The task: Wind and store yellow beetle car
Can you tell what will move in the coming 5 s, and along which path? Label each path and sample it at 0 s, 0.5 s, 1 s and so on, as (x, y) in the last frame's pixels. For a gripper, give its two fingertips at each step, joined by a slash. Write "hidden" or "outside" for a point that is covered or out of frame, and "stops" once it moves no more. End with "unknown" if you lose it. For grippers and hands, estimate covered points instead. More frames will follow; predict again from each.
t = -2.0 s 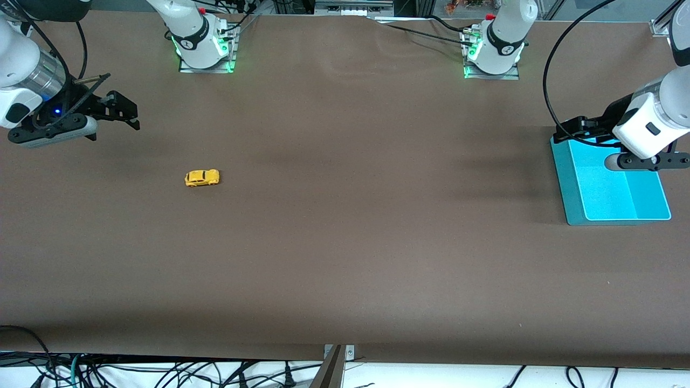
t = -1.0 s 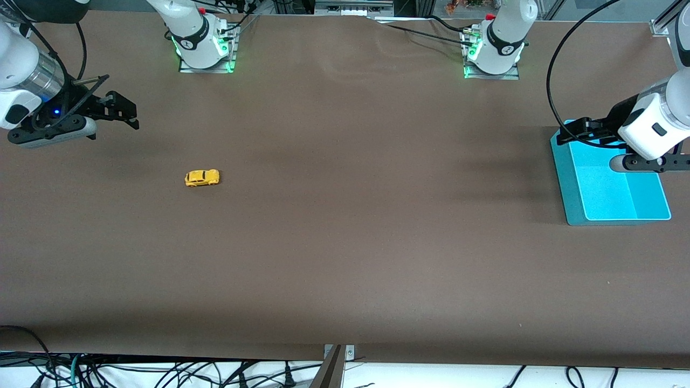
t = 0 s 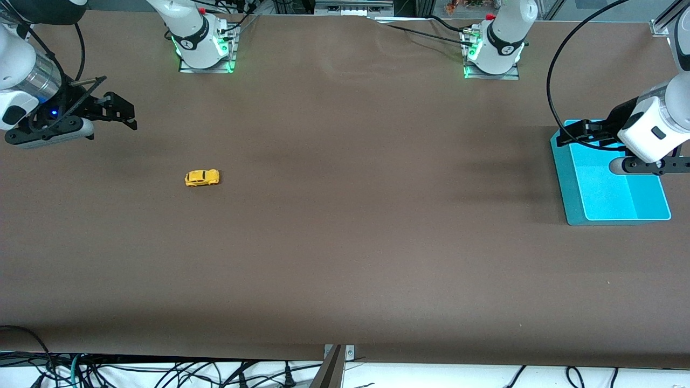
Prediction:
robot's right gripper: (95, 136)/(134, 126) (95, 136)/(134, 126) (95, 136)/(134, 126) (96, 136)/(134, 126) (118, 149)/(152, 141) (148, 168)/(178, 157) (171, 172)/(192, 151) (188, 181)/(198, 154) (196, 186)/(202, 162) (200, 182)/(203, 170) (208, 182)/(210, 170)

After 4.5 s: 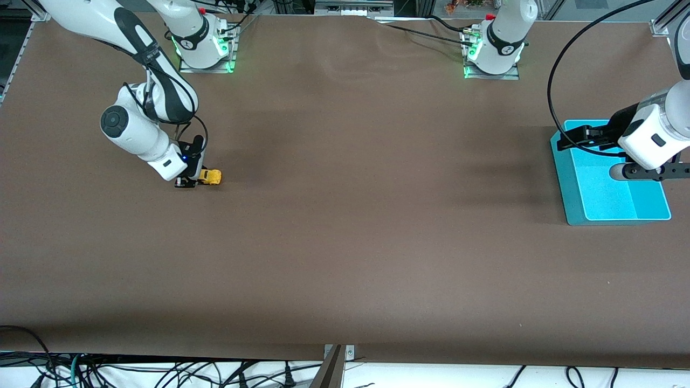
yellow beetle toy car: (204, 178) (194, 180) (183, 182) (173, 184) (156, 183) (156, 180) (228, 189) (347, 205) (446, 217) (512, 226) (530, 228)
robot's left gripper: (560, 145)/(598, 145) (558, 145)/(596, 145) (557, 145)/(595, 145) (558, 145)/(597, 145) (558, 145)/(597, 145) (558, 145)/(597, 145) (558, 145)/(597, 146) (556, 147)/(595, 148) (550, 145)/(588, 146) (523, 132)/(558, 145) (529, 144)/(551, 172)
robot's right gripper: (200, 182)/(203, 170) (208, 182)/(210, 170) (205, 185)/(206, 173) (168, 190)/(169, 178) (142, 187)/(145, 175) (147, 187)/(150, 169) (148, 201)/(149, 174) (127, 207)/(136, 176) (109, 193)/(128, 162) (106, 187)/(132, 159) (97, 161)/(133, 146)

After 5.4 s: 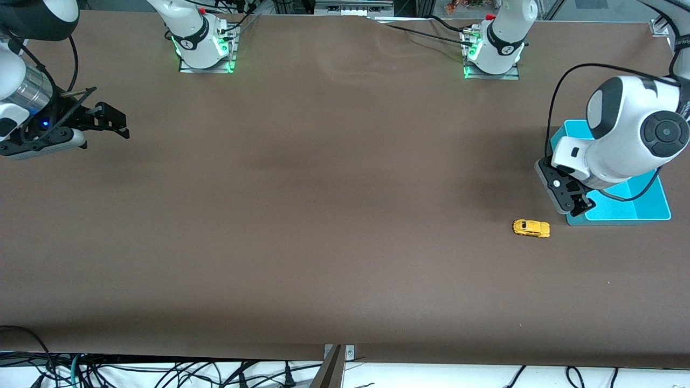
yellow beetle toy car: (532, 228) (532, 228) (532, 228) (532, 228) (532, 228) (532, 228) (533, 227) (550, 207) (593, 179) (627, 159) (612, 157)
robot's left gripper: (544, 175)/(560, 206) (539, 201)/(549, 230) (533, 210)/(540, 238) (532, 212)/(537, 239) (531, 213)/(536, 240) (529, 218)/(533, 237) (532, 220)/(534, 233) (548, 199)/(550, 214) (599, 170)/(601, 186) (628, 153)/(629, 167) (611, 152)/(613, 166)

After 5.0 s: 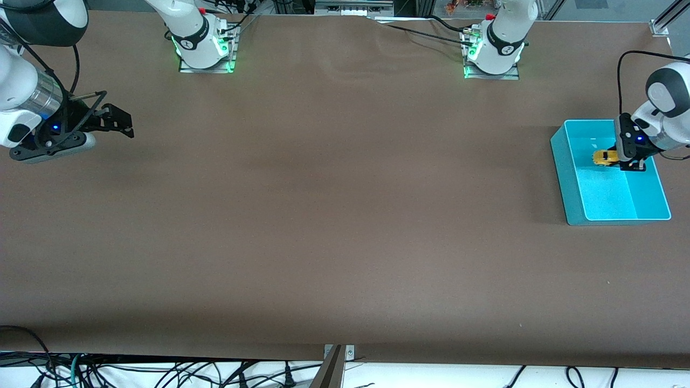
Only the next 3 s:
yellow beetle toy car: (611, 157) (600, 166) (598, 167) stops
robot's left gripper: (611, 152)/(613, 166) (600, 160)/(602, 173) (592, 164)/(595, 177) (592, 164)/(596, 178) (606, 150)/(612, 177) (606, 156)/(618, 184) (573, 172)/(600, 198)

